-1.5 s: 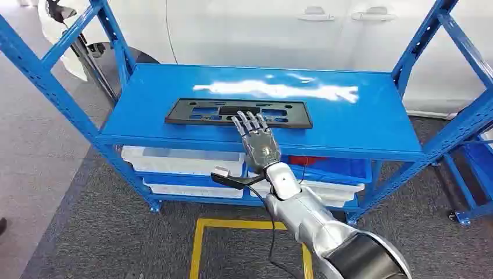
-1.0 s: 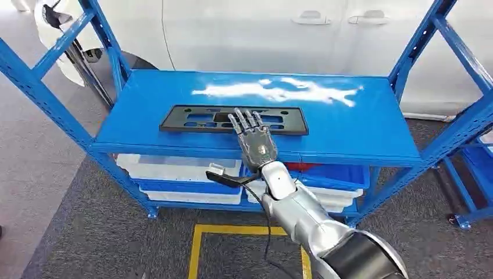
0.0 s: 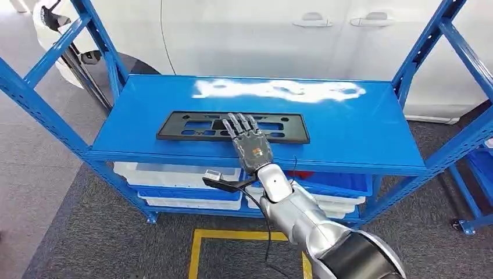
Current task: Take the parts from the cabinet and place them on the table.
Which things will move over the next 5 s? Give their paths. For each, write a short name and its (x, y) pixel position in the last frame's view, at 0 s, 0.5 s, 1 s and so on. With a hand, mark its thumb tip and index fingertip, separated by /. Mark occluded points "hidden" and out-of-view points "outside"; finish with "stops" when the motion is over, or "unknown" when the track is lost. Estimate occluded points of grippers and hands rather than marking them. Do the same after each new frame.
black license plate holder: (233, 126) (236, 130) (239, 133) (241, 136) (234, 140) (233, 143) (231, 146) (234, 149) (234, 150) (241, 151) (243, 150)
right robot hand: (238, 143)/(224, 120) (236, 144)/(222, 121) (235, 145)/(219, 122) (233, 146)/(217, 124) (230, 148)/(214, 126) (230, 148)/(213, 127) (227, 149)/(210, 128) (224, 151)/(207, 129) (224, 153)/(207, 132) (223, 156)/(208, 138) (225, 160)/(213, 147)

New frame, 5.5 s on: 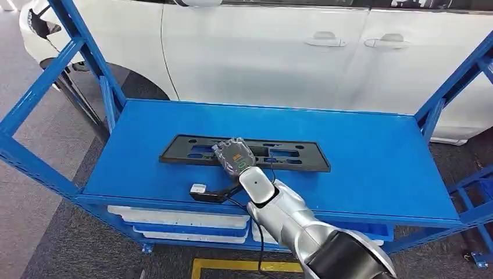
black license plate holder: (245, 153) (248, 152) (231, 86) (320, 83) (312, 140) (315, 142) (314, 150) (312, 162) (312, 159) (314, 152) (310, 156)
right robot hand: (225, 160)/(213, 146) (228, 158)/(216, 144) (239, 102)/(233, 85) (316, 110)/(310, 92) (304, 185)/(297, 167) (306, 188)/(300, 170) (305, 191)/(299, 174) (301, 193)/(296, 180) (304, 190)/(297, 176) (306, 185)/(299, 170) (310, 184)/(303, 171)

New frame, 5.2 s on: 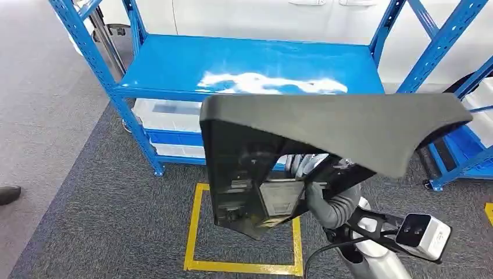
black license plate holder: (308, 160) (310, 163) (312, 160) (333, 181) (354, 178) (358, 180) (365, 213) (366, 220) (371, 220) (377, 220) (377, 224)
right robot hand: (312, 184)/(305, 172) (312, 186)/(305, 175) (312, 183)/(305, 171) (325, 195)/(314, 182) (341, 188)/(325, 173) (341, 190)/(325, 169) (332, 205)/(314, 185) (324, 212)/(306, 192) (327, 211)/(310, 191) (332, 208)/(317, 188) (342, 208)/(328, 189)

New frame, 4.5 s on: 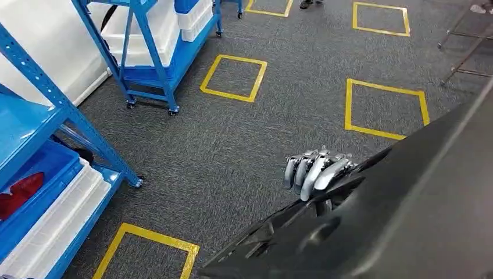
black license plate holder: (377, 220) (377, 224) (377, 227) (377, 219) (377, 211) (375, 204) (371, 198) (361, 182) (351, 168) (338, 162) (333, 161)
right robot hand: (332, 208)/(317, 188) (342, 208)/(328, 189) (351, 208)/(339, 190) (348, 204)/(335, 185) (345, 200)/(331, 181) (340, 199)/(326, 179) (335, 199)/(320, 179) (326, 194)/(310, 175) (323, 188)/(308, 168) (312, 185)/(297, 167) (307, 185)/(293, 169)

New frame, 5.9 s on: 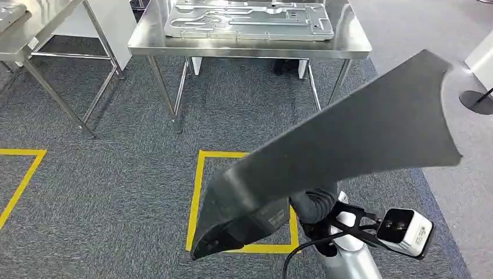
black license plate holder: (324, 160) (323, 164) (320, 166) (322, 166) (329, 161) (336, 158) (344, 168) (351, 172) (344, 162) (336, 156) (327, 145)
right robot hand: (297, 186)/(286, 172) (295, 189)/(283, 174) (294, 191)/(281, 176) (295, 191)/(283, 176) (297, 187)/(285, 172) (301, 184)/(288, 168) (309, 186)/(294, 167) (314, 186)/(298, 166) (309, 182)/(295, 164) (304, 180)/(292, 164) (300, 173)/(291, 159)

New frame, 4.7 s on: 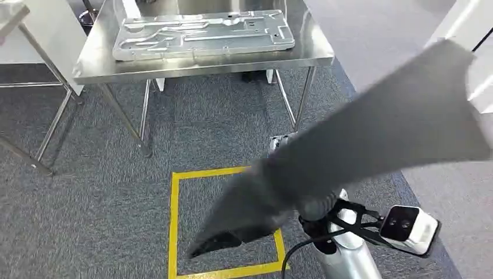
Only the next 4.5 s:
black license plate holder: (333, 154) (329, 146) (330, 146) (332, 144) (332, 144) (328, 145) stops
right robot hand: (302, 179)/(290, 164) (301, 173)/(291, 159) (302, 173)/(292, 158) (303, 172)/(293, 158) (303, 172)/(293, 157) (302, 172)/(293, 158) (303, 172)/(293, 158) (305, 170)/(295, 157) stops

